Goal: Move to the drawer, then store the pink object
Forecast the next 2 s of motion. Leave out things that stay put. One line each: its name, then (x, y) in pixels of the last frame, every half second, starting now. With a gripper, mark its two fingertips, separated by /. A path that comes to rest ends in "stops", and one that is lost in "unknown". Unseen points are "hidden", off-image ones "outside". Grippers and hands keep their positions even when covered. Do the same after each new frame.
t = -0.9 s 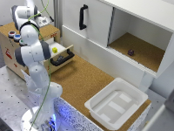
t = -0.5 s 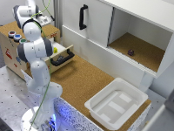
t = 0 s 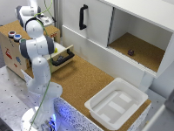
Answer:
gripper: (40, 30)/(32, 33) (37, 31)/(34, 32) (37, 31)/(34, 32) (41, 38)/(37, 39) (45, 49)/(41, 49)

